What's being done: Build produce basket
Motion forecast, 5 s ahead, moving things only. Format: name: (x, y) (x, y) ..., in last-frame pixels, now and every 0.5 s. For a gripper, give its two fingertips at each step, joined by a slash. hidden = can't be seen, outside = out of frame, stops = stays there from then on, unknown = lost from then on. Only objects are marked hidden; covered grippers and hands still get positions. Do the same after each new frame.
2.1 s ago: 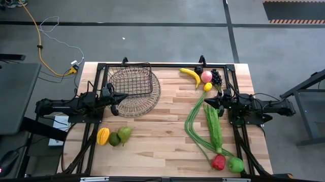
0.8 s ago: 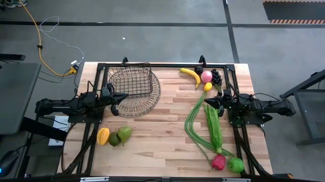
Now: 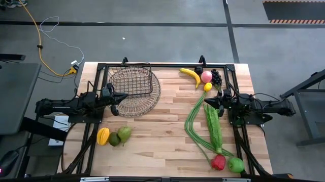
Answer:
robot's right gripper: (204, 100)/(204, 100) (204, 100)/(204, 100) (204, 100)/(204, 100) (204, 100)/(204, 100) (204, 100)/(204, 100) (204, 100)/(204, 100) (205, 95)/(205, 95) (205, 87)/(205, 86) (198, 84)/(204, 81) (192, 79)/(198, 77) (194, 79)/(199, 76)

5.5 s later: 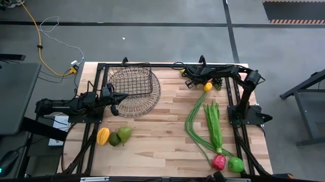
yellow banana: (191, 75) (182, 75) (161, 74) (137, 76) (127, 80) (128, 75) (130, 79) (131, 82) stops
robot's left gripper: (128, 95)/(128, 95) (128, 95)/(128, 95) (126, 93)/(126, 93) (120, 94)/(120, 96) (120, 93)/(120, 96) (120, 92)/(120, 95) (120, 93)/(120, 95) (122, 93)/(122, 96) (122, 90)/(122, 93) (121, 88)/(121, 93) (124, 89)/(125, 98)
robot's right gripper: (196, 79)/(199, 78) (191, 79)/(193, 78) (166, 76)/(167, 74) (143, 77)/(144, 75) (132, 82)/(133, 80) (136, 76)/(137, 74) (135, 77)/(138, 70) (151, 78)/(152, 71) (170, 88)/(173, 81) (176, 85)/(180, 79) (176, 85)/(180, 79)

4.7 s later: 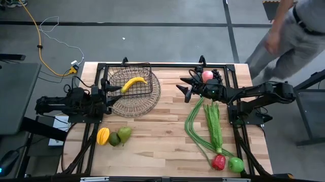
yellow star fruit: (103, 136) (103, 136) (103, 136) (103, 136) (103, 136) (103, 136) (103, 136) (103, 136) (103, 134) (107, 124) (125, 97)
robot's left gripper: (122, 88)/(122, 96) (127, 89)/(127, 98) (113, 112)/(117, 118) (98, 125)/(105, 130) (97, 134)/(104, 139) (100, 134)/(106, 138) (102, 133)/(104, 135) (101, 133)/(105, 136) (99, 136)/(103, 139) (102, 127)/(102, 127) (119, 95)/(119, 95)

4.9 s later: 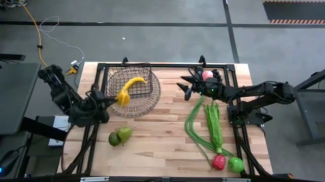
yellow star fruit: (122, 98) (134, 94) (141, 91) (135, 84) (125, 70) (121, 74) (121, 76) (123, 79) stops
robot's left gripper: (118, 98)/(118, 98) (133, 98)/(133, 98) (136, 92)/(136, 92) (136, 89)/(136, 89) (123, 73)/(123, 73) (119, 77)/(119, 77) (118, 78)/(120, 79) (118, 75)/(123, 78) (133, 88)/(134, 94) (129, 87)/(130, 93) (129, 86)/(130, 92)
robot's right gripper: (177, 83)/(181, 78) (176, 85)/(179, 79) (175, 91)/(177, 84) (175, 90)/(176, 82) (174, 91)/(176, 84) (173, 91)/(175, 84) (173, 91)/(175, 84) (173, 91)/(175, 84) (173, 89)/(175, 82) (174, 87)/(176, 80) (174, 86)/(177, 80)

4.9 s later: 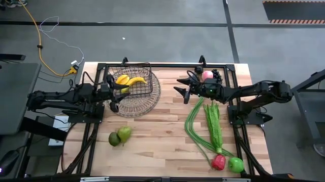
yellow lemon: hidden hidden hidden hidden hidden hidden hidden hidden (197, 83) (176, 87) (167, 89)
robot's right gripper: (174, 87)/(177, 80) (179, 81)/(184, 77) (194, 83)/(200, 81) (203, 84)/(210, 84) (205, 85)/(212, 86) (205, 85)/(212, 86) (206, 85)/(213, 86) (207, 86)/(212, 86) (192, 82)/(196, 81) (170, 89)/(173, 85) (167, 92)/(168, 87)

